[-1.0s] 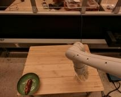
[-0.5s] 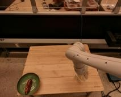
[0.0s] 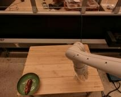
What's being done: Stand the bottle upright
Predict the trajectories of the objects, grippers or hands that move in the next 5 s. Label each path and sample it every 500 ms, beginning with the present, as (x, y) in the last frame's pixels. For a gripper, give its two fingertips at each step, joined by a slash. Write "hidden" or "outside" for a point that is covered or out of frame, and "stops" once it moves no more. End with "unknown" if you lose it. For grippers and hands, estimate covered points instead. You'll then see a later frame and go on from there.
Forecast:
clear plastic bottle: (80, 77) (67, 73) (62, 71) (63, 70) (63, 72) (63, 72) (61, 74) (62, 78) (62, 79) (64, 81) (65, 81)
robot's right gripper: (87, 78)/(83, 81) (74, 75)/(70, 77) (71, 74)/(67, 75) (70, 74)/(65, 73) (69, 76)/(66, 75) (69, 76)/(66, 75) (66, 77)/(62, 75) (65, 81)/(61, 78) (63, 81)/(60, 78) (65, 82)/(61, 79) (65, 82)/(61, 79)

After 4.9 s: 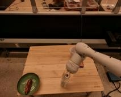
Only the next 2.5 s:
robot's right gripper: (65, 82)/(61, 79) (65, 81)/(61, 79) (67, 83)/(59, 77) (69, 85)/(56, 76) (69, 84)/(56, 75) (70, 83)/(57, 74)

